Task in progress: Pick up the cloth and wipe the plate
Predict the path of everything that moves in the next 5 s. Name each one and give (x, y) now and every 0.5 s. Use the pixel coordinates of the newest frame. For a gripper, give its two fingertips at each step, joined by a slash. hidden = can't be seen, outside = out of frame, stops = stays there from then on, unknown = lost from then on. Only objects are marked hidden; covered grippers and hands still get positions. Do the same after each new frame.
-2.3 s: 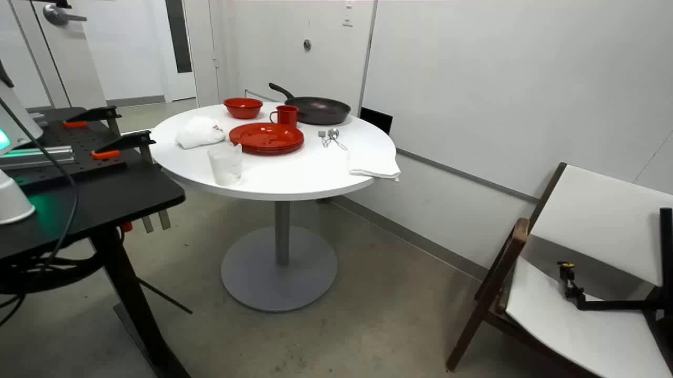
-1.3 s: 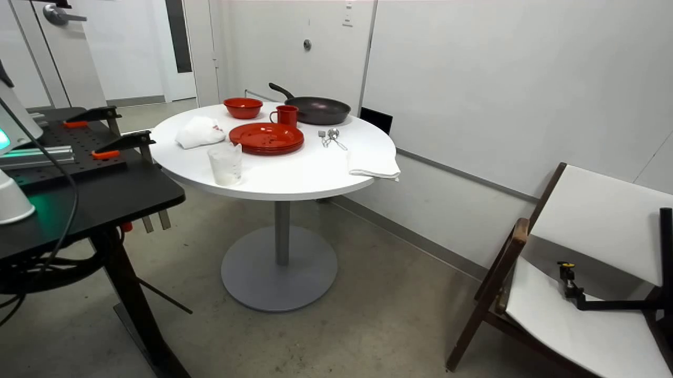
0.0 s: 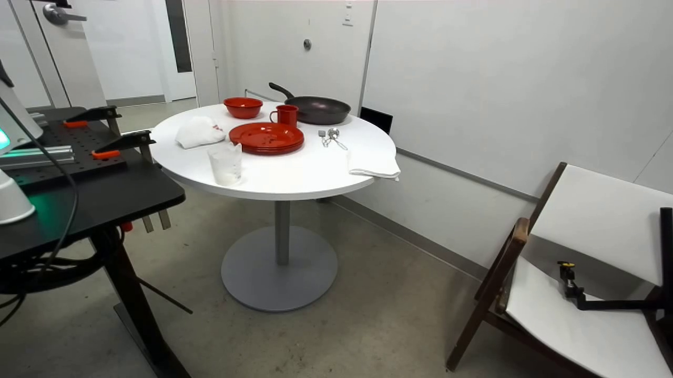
gripper: outside outside (180, 29)/(155, 25) (196, 61)/(174, 59) (213, 82)/(195, 80) (191, 104)/(179, 100) (190, 108)/(179, 105) (191, 108)/(179, 105) (190, 112)/(179, 109) (194, 125)/(183, 123) (201, 128)/(193, 127)

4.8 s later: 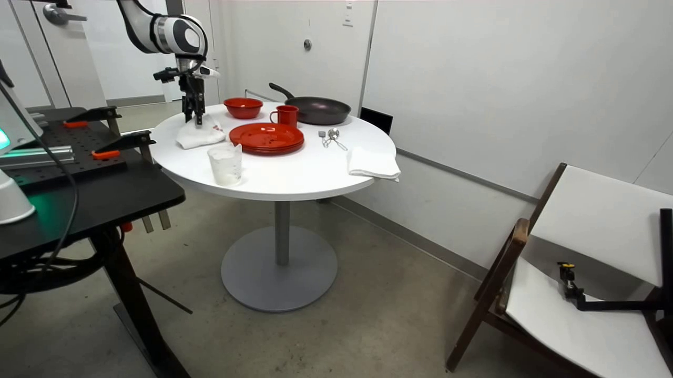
white cloth with red stripes: (200, 132) (200, 132) (200, 132) (202, 126) (212, 107) (227, 95) (243, 90) (254, 97) (260, 104) (267, 106) (274, 105)
gripper: (200, 126)/(191, 125) (201, 132)/(196, 132) (201, 132)/(199, 132) (201, 126)/(200, 126) (213, 98)/(212, 98) (224, 85)/(224, 85) (244, 80)/(244, 80) (255, 89)/(256, 89) (262, 97)/(263, 98) (269, 98)/(270, 98) (277, 97)/(278, 97)

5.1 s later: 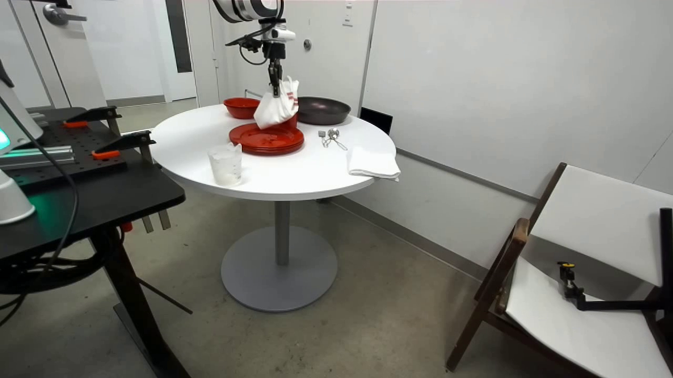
white cloth with red stripes: (277, 105) (277, 105) (277, 105) (279, 106) (279, 108) (275, 115) (269, 125) (267, 131) (269, 131) stops
gripper: (277, 97)/(278, 96) (278, 96)/(278, 96) (278, 96)/(278, 96) (277, 97)/(278, 96) (281, 100)/(282, 100) (277, 107)/(279, 107) (273, 120)/(275, 120) (272, 132)/(274, 132) (274, 131)/(276, 131) (273, 123)/(275, 123) (277, 126)/(279, 126)

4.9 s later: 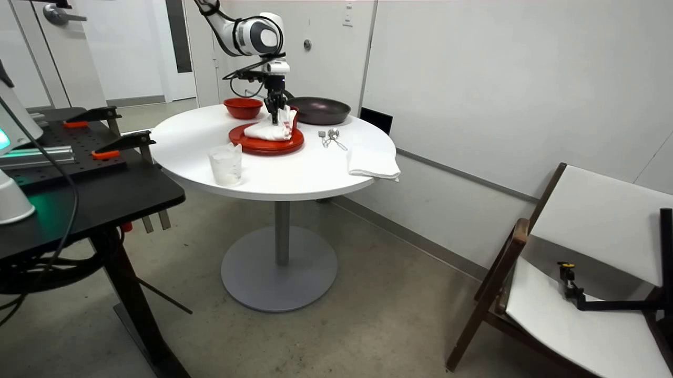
white cloth with red stripes: (271, 126) (267, 131) (258, 133) (257, 131) (271, 128) (278, 130) (285, 131) (280, 131) (277, 128) (279, 125) (283, 117)
gripper: (276, 124)/(278, 124) (281, 135)/(283, 135) (263, 135)/(265, 136) (263, 130)/(265, 131) (278, 128)/(280, 128) (294, 126)/(296, 126) (292, 132)/(295, 132) (287, 133)/(290, 133) (283, 126)/(285, 126) (284, 123)/(287, 122) (290, 119)/(292, 118)

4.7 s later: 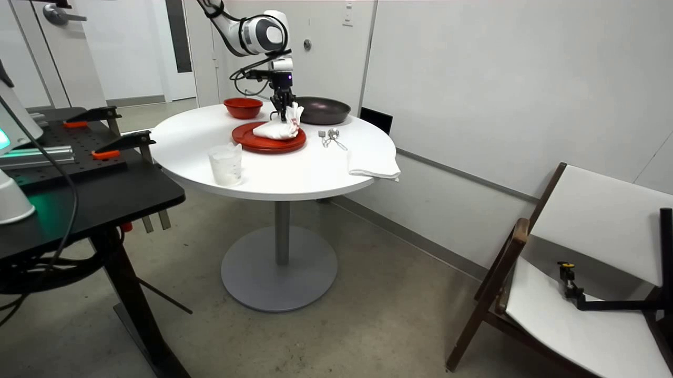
white cloth with red stripes: (280, 124) (284, 114) (285, 101) (279, 86) (278, 85) (273, 86) (258, 87) (242, 88) (227, 92) (217, 98) (216, 111)
gripper: (286, 122)/(288, 122) (291, 115)/(293, 114) (289, 90)/(291, 90) (282, 80)/(285, 80) (283, 81)/(286, 81) (278, 80)/(281, 80) (263, 82)/(266, 83) (245, 80)/(248, 80) (231, 85)/(233, 85) (219, 90)/(220, 89) (219, 104)/(219, 104)

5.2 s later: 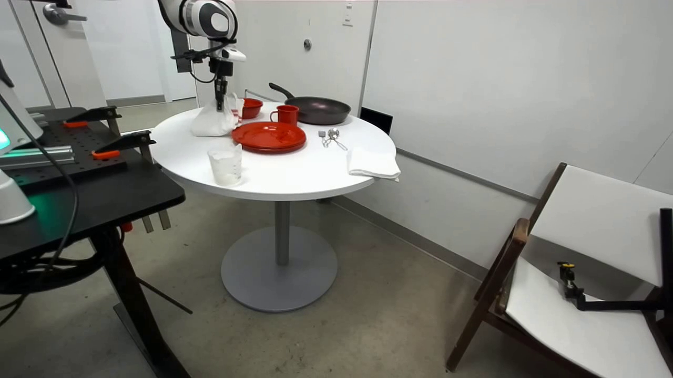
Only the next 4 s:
gripper: (221, 111)/(221, 110) (222, 117)/(222, 116) (214, 115)/(214, 114) (213, 115)/(215, 113) (216, 109)/(219, 105) (236, 95)/(242, 92) (263, 91)/(273, 89) (267, 86)/(278, 83) (267, 87)/(278, 84)

